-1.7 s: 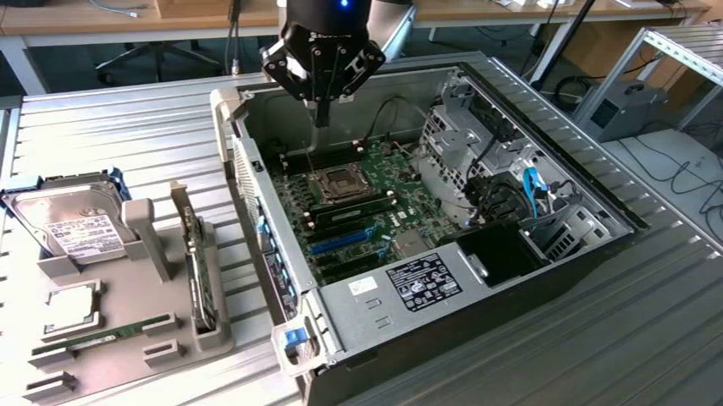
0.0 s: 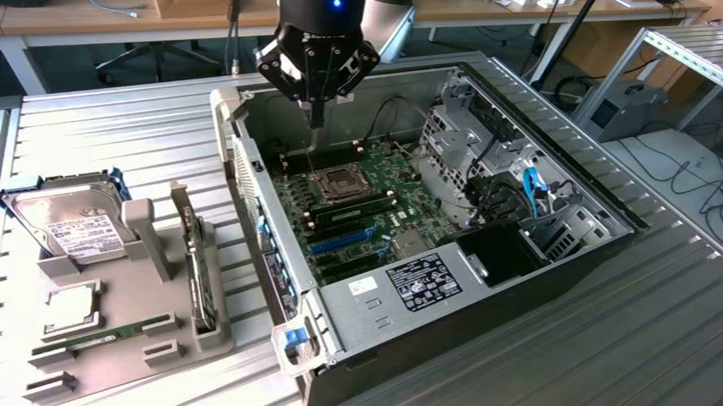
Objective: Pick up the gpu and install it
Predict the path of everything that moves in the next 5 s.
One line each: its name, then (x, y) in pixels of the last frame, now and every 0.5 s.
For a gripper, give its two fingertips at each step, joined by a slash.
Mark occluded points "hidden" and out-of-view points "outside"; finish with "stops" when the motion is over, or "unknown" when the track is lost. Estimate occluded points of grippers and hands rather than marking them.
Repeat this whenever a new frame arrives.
gripper: (316, 122)/(316, 122) (314, 122)/(314, 122) (313, 123)/(312, 123) (311, 123)/(311, 123) (309, 123)/(309, 123) (307, 124)/(307, 124) (305, 124)/(305, 124) (304, 124)/(303, 124) stops

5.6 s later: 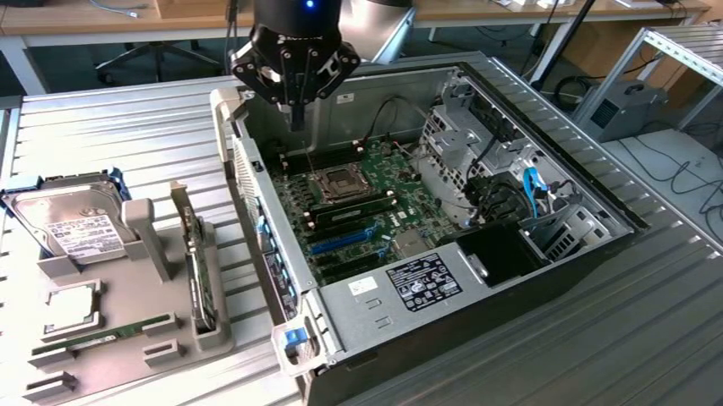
gripper: (297, 125)/(297, 125) (296, 126)/(295, 126) (294, 126)/(294, 126) (281, 128)/(280, 128) (277, 129)/(276, 129) (275, 129)/(275, 129) (274, 130)/(273, 130) (272, 130)/(272, 130) stops

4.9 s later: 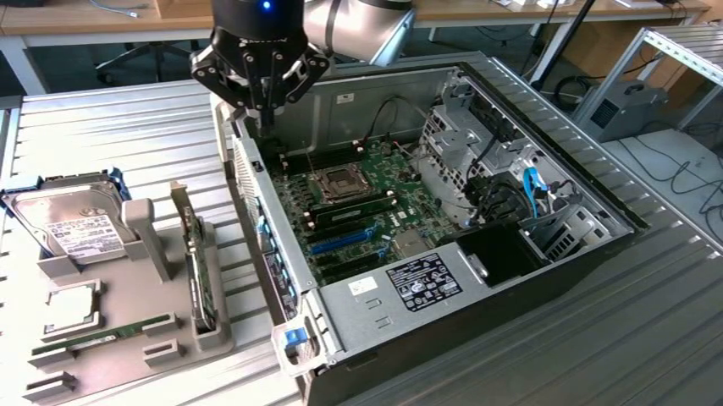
gripper: (268, 131)/(267, 131) (266, 131)/(266, 131) (265, 131)/(265, 131) (264, 131)/(263, 131) (262, 132)/(262, 132) (261, 132)/(260, 132) (259, 132)/(259, 132) stops

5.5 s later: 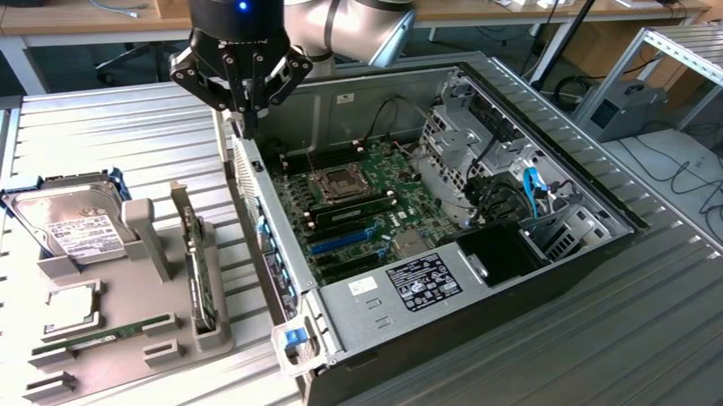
gripper: (253, 133)/(252, 133) (251, 133)/(251, 133) (249, 134)/(249, 134) (248, 134)/(247, 134) (246, 134)/(246, 134) (245, 135)/(244, 135) (243, 135)/(243, 135) (242, 135)/(241, 135) (241, 135)/(240, 135) (238, 136)/(237, 136) (235, 136)/(234, 136)

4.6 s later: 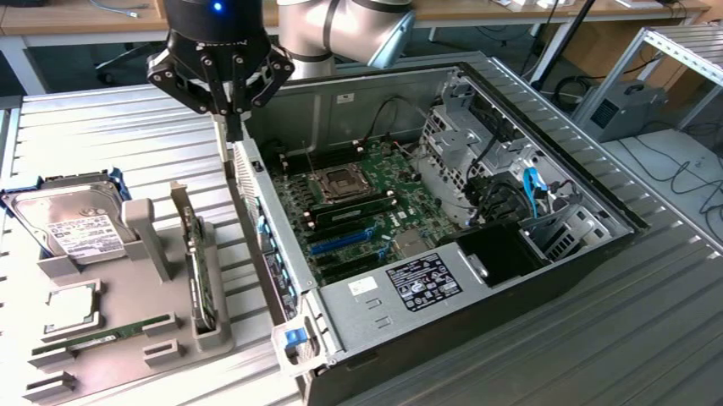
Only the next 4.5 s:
gripper: (237, 136)/(236, 136) (235, 136)/(234, 136) (233, 137)/(233, 137) (232, 137)/(231, 137) (230, 137)/(230, 137) (229, 137)/(228, 137) (227, 138)/(226, 138) (225, 138)/(224, 138) (222, 139)/(222, 139) (219, 139)/(218, 139)

